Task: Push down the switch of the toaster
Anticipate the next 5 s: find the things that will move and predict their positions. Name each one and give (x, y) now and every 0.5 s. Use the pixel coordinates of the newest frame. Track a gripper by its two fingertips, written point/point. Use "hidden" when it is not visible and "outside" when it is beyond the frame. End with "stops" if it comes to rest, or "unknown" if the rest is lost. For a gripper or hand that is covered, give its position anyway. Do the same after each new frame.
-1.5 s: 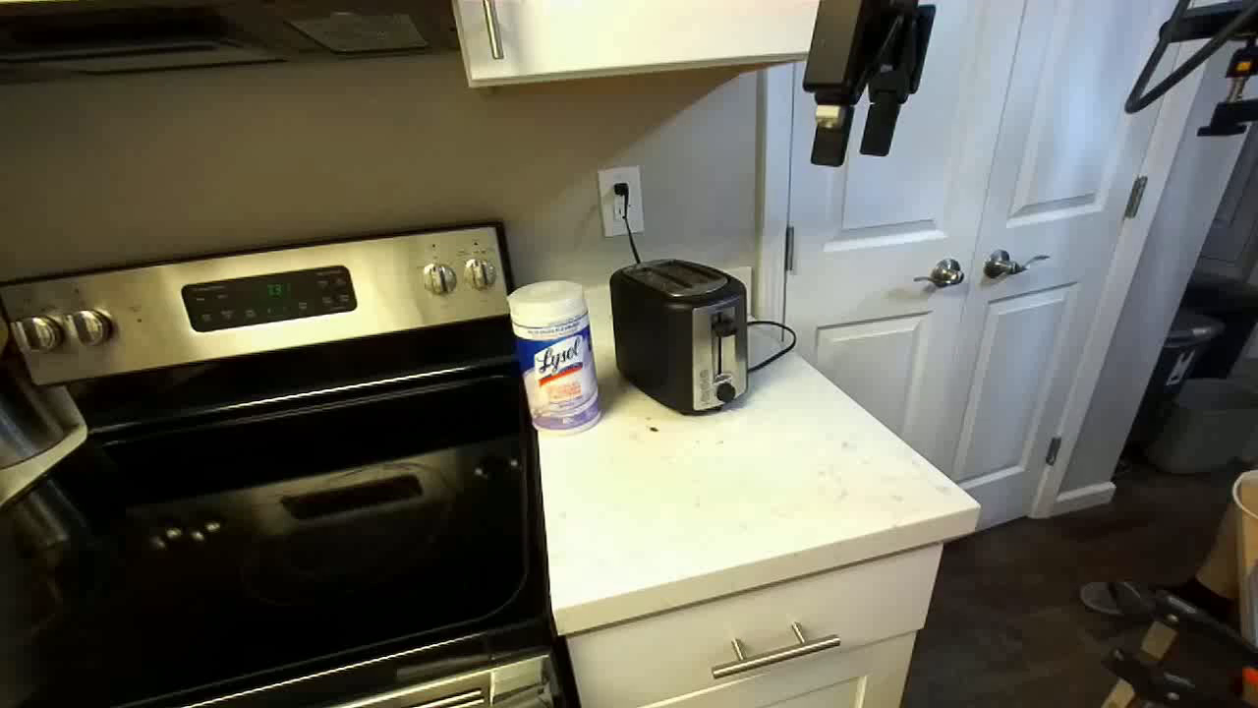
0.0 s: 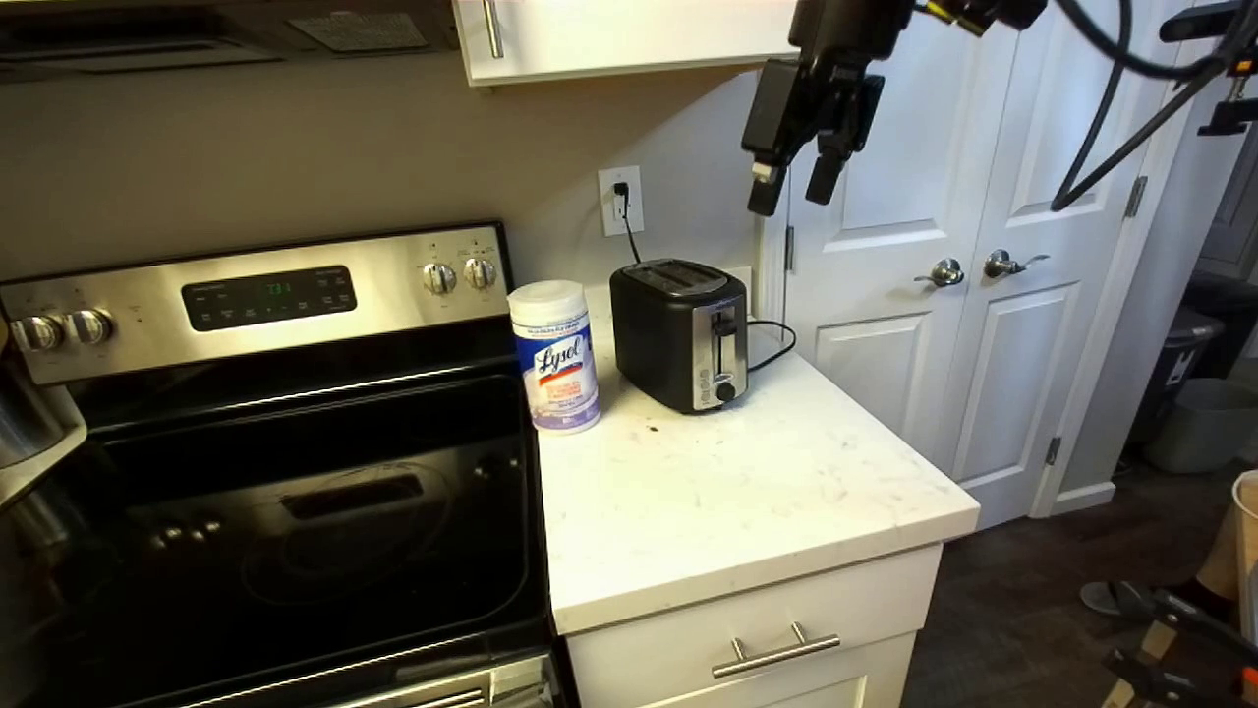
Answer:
gripper: (816, 203)/(763, 214) (796, 263)/(742, 279) (795, 263)/(741, 279) (794, 274)/(740, 291) (774, 309)/(736, 321) (754, 318)/(743, 322) (730, 323)/(730, 323) (729, 324)/(728, 324) (734, 325)/(733, 325) (728, 328)/(727, 328) (728, 333)/(727, 333)

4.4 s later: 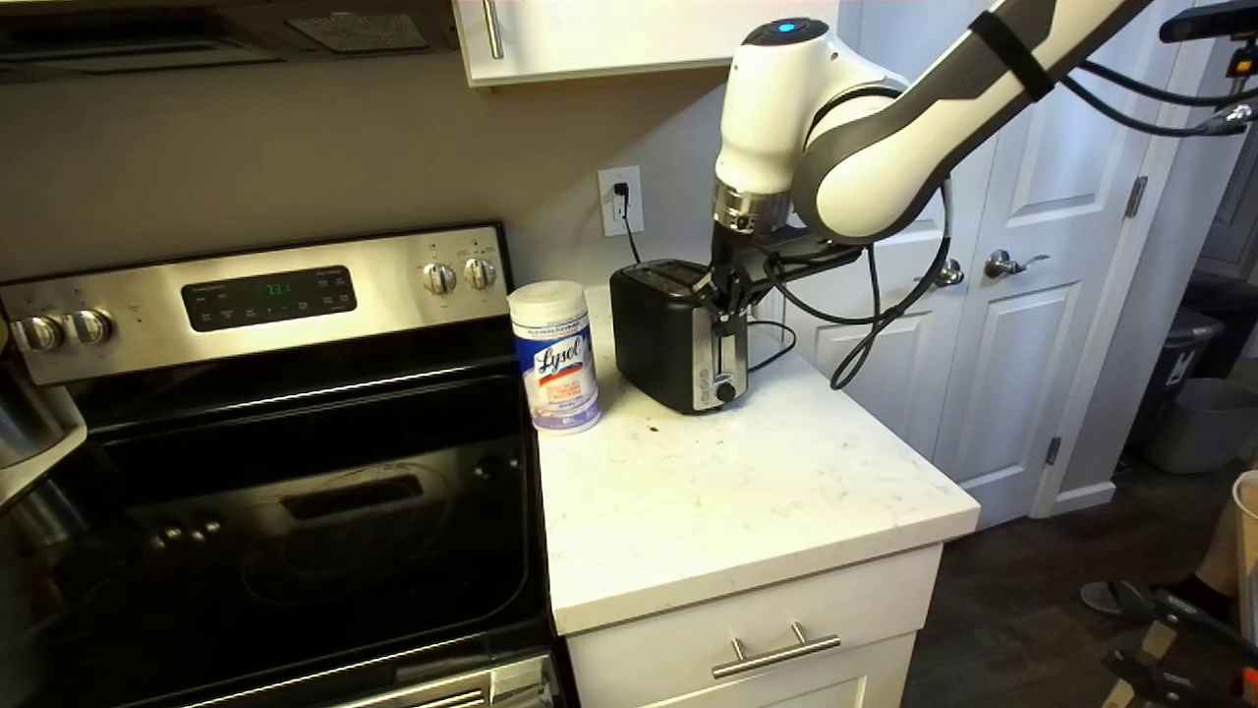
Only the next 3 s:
black toaster lever: (725, 326) (725, 334) (724, 352) (723, 367) stops
gripper: (729, 328)/(728, 328) (728, 331)/(728, 331) (727, 347)/(726, 347) (726, 369)/(726, 369) (726, 372)/(725, 372) (725, 368)/(725, 368) (731, 352)/(730, 352)

